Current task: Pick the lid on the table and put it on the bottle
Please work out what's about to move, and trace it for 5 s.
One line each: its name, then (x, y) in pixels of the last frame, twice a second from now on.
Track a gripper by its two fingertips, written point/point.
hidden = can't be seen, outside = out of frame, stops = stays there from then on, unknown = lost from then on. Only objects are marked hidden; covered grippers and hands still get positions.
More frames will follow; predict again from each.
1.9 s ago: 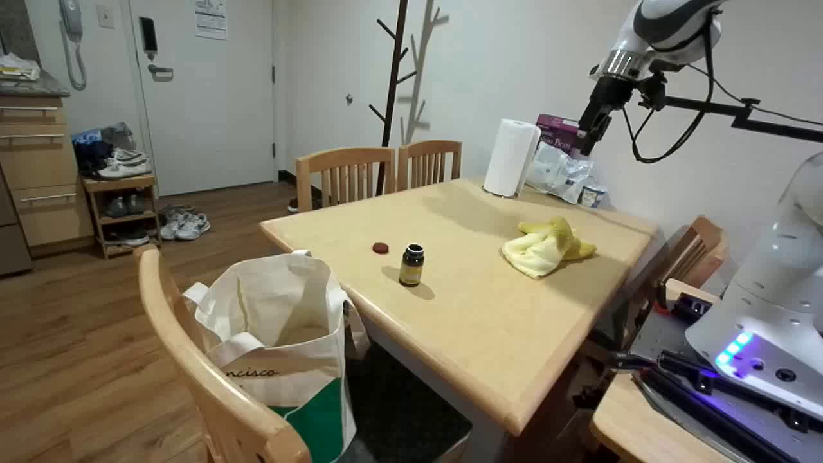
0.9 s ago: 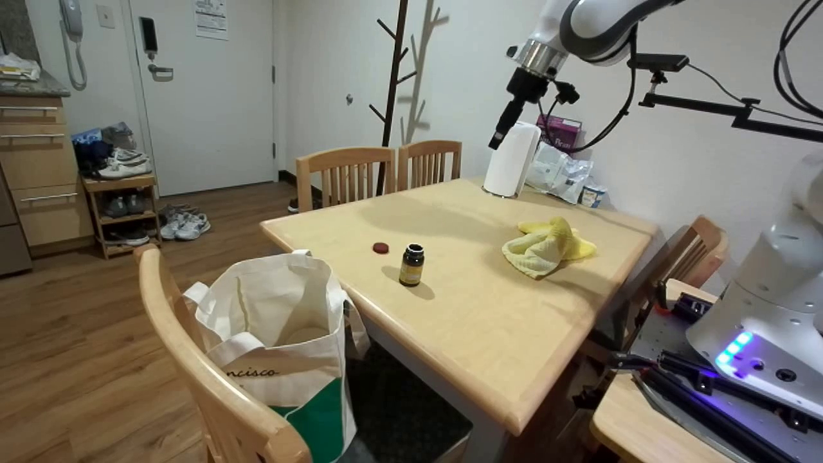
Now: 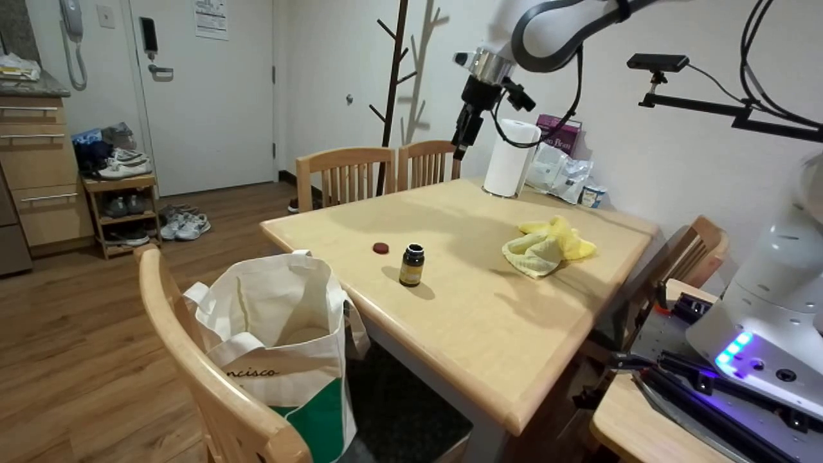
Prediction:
dark red lid: (381, 248) (381, 248) (381, 248) (381, 248) (381, 248) (381, 248) (380, 248) (380, 247) (376, 239) (368, 220) (369, 212)
gripper: (454, 145)/(456, 158) (409, 162)/(420, 175) (400, 174)/(416, 185) (393, 195)/(409, 206) (383, 214)/(397, 225) (373, 231)/(387, 242) (374, 243)/(387, 253) (376, 244)/(383, 249) (374, 239)/(381, 244) (363, 212)/(370, 217) (363, 209)/(370, 214)

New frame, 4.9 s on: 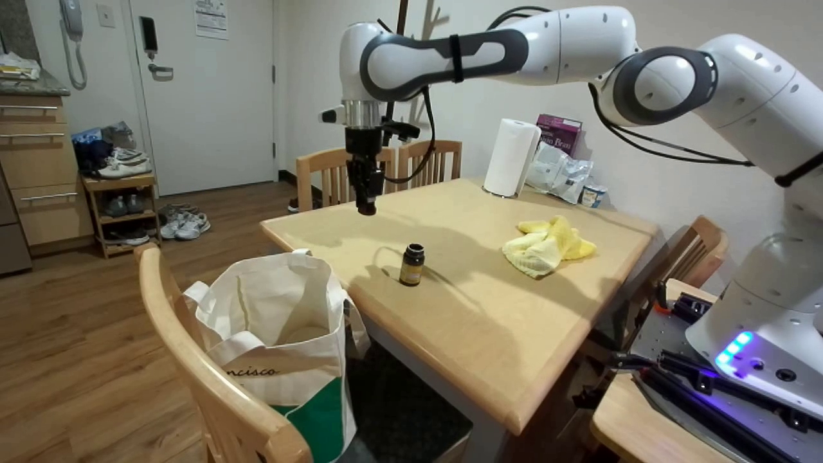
dark red lid: (366, 210) (384, 225) (406, 240) (429, 244) (448, 247) (442, 248) (436, 248) (433, 248) (436, 250) (444, 252) (449, 254)
small brown bottle with yellow label: (411, 265) (411, 265) (411, 265) (424, 268) (435, 271) (435, 271) (434, 271) (433, 271) (434, 272) (440, 274) (444, 275)
gripper: (362, 207)/(370, 212) (379, 222)/(386, 227) (401, 238)/(408, 242) (426, 249)/(432, 255) (444, 242)/(450, 249) (436, 242)/(441, 249) (431, 244)/(436, 251) (428, 244)/(434, 251) (431, 245)/(436, 252) (439, 247)/(443, 254) (446, 249)/(451, 256)

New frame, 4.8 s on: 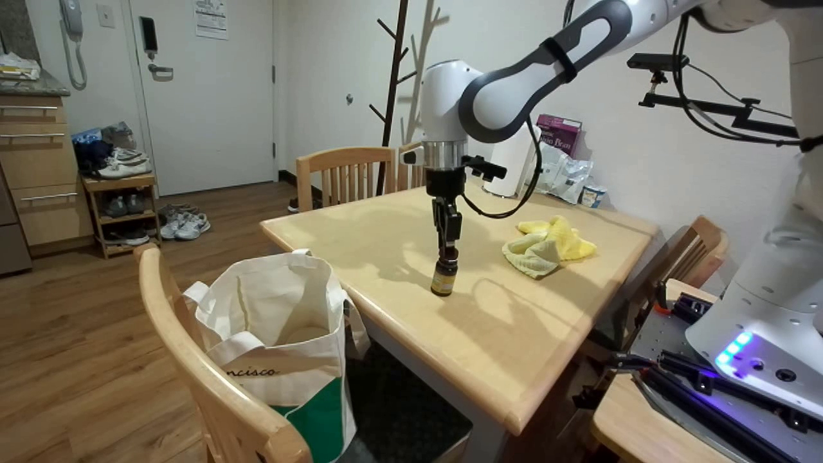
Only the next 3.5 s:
gripper: (444, 249)/(449, 256) (447, 249)/(451, 256) (444, 249)/(449, 256) (444, 251)/(448, 258) (439, 256)/(444, 265) (438, 247)/(444, 260) (433, 213)/(434, 223) (460, 209)/(454, 215)

